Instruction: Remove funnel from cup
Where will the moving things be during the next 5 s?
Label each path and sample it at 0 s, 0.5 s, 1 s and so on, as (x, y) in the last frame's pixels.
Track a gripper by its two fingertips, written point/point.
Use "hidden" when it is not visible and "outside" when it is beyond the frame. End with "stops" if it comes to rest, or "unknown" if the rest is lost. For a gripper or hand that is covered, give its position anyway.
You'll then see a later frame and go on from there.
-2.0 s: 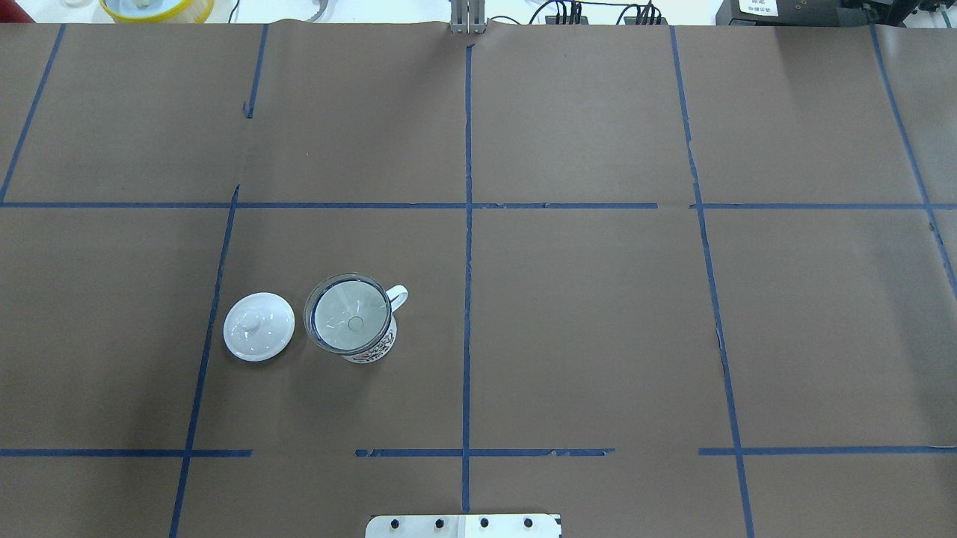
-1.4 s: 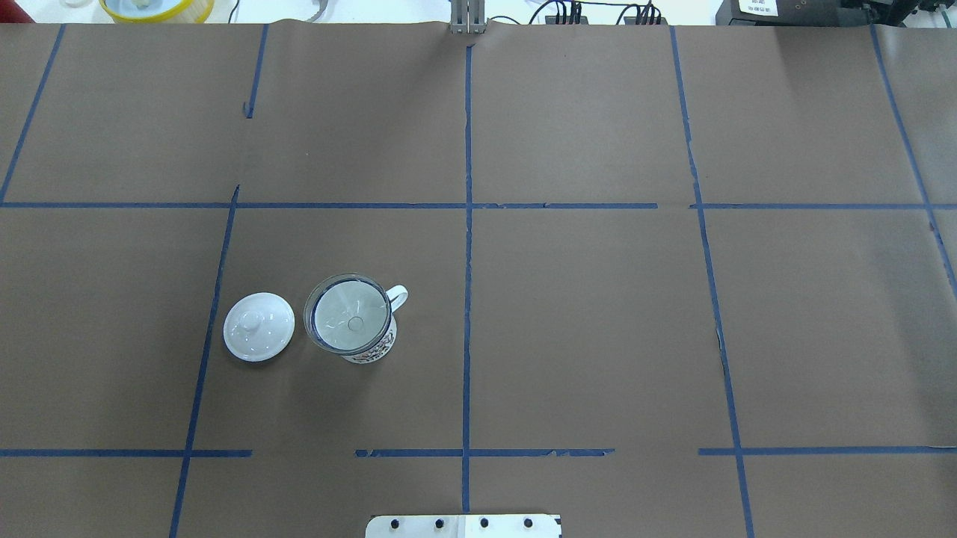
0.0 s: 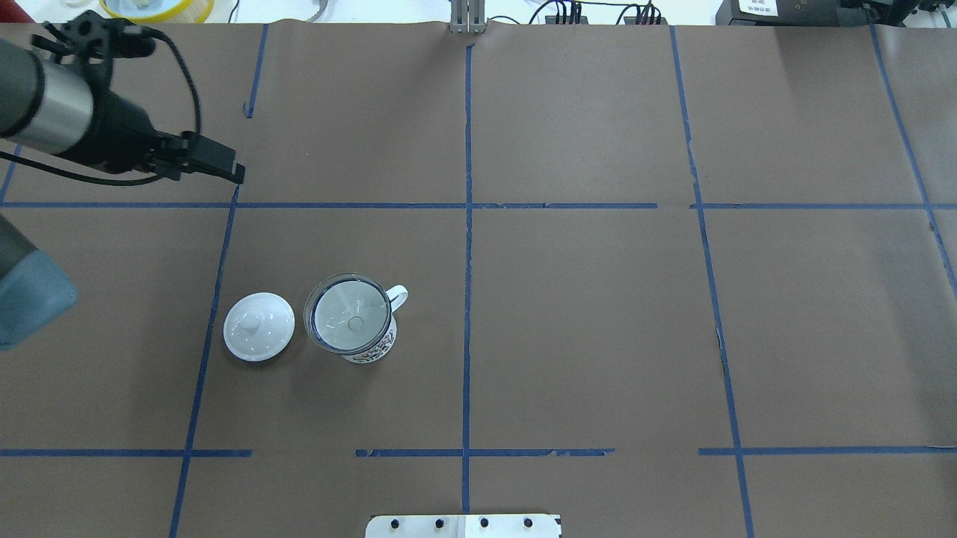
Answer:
clear glass funnel: (348, 315) (348, 315) (348, 315) (348, 315) (350, 315) (331, 291) (314, 256) (352, 179) (323, 147) (301, 129) (297, 131)
robot's left gripper: (184, 173)/(242, 177) (295, 240)/(361, 234) (355, 283)/(417, 276) (367, 302)/(417, 297) (386, 305)/(397, 304) (381, 303)/(384, 303) (357, 235)/(360, 234) (377, 141)/(378, 140) (337, 97)/(338, 95) (303, 95)/(303, 93) (298, 105)/(304, 91)

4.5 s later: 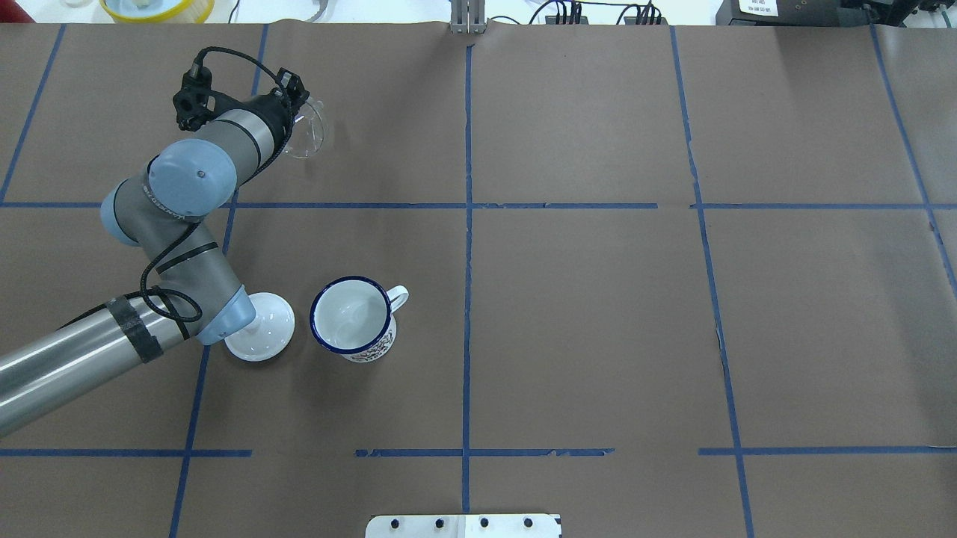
robot's left gripper: (303, 95)/(303, 93) (299, 105)/(304, 91) (295, 112)/(325, 77) (287, 128)/(337, 112) (254, 166)/(310, 171) (204, 226)/(265, 229) (222, 281)/(283, 279) (221, 301)/(278, 300) (225, 313)/(281, 313) (230, 322)/(282, 323) (231, 321)/(274, 321)

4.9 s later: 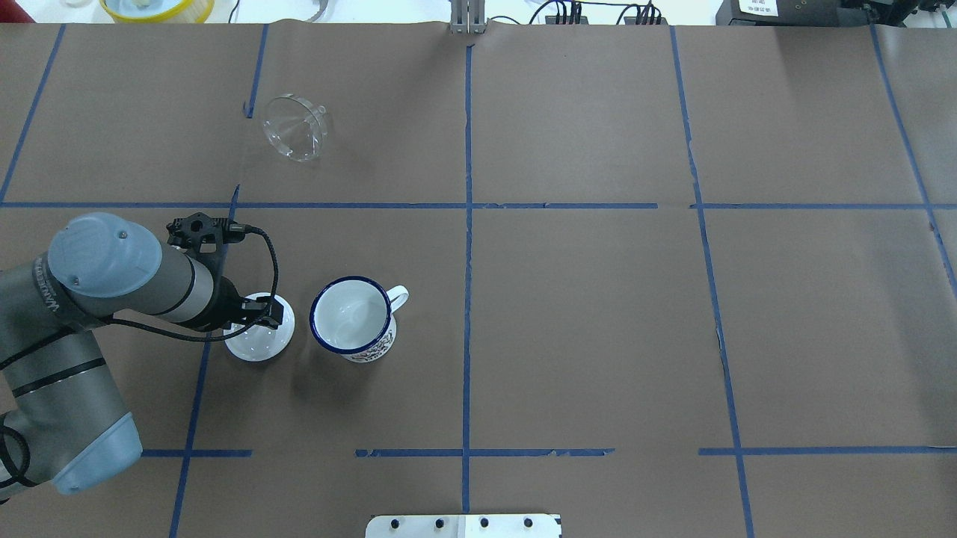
white round lid: (259, 326) (259, 326) (258, 325) (245, 311) (227, 298) (295, 297) (351, 296) (350, 306) (349, 312) stops
robot's left gripper: (232, 322)/(275, 322) (229, 319)/(273, 319) (242, 318)/(265, 318) (239, 309)/(261, 309) (200, 291)/(227, 291) (273, 288)/(302, 284) (337, 286)/(362, 281) (333, 296)/(357, 292) (333, 302)/(357, 298) stops

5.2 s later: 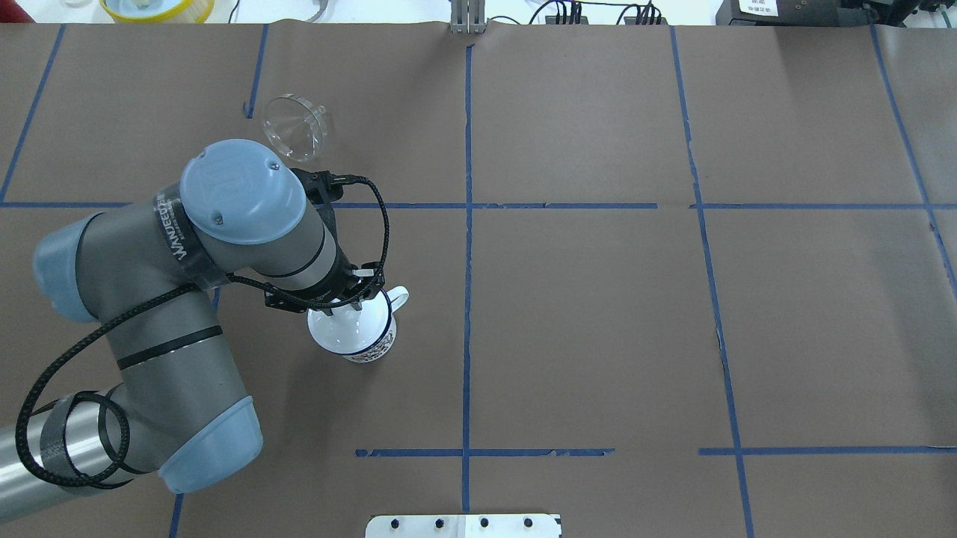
robot's left gripper: (332, 307)/(356, 303) (333, 308)/(357, 304) (331, 308)/(355, 304) (315, 308)/(366, 300) (248, 243)/(316, 246) (32, 128)/(102, 153) outside outside outside outside outside

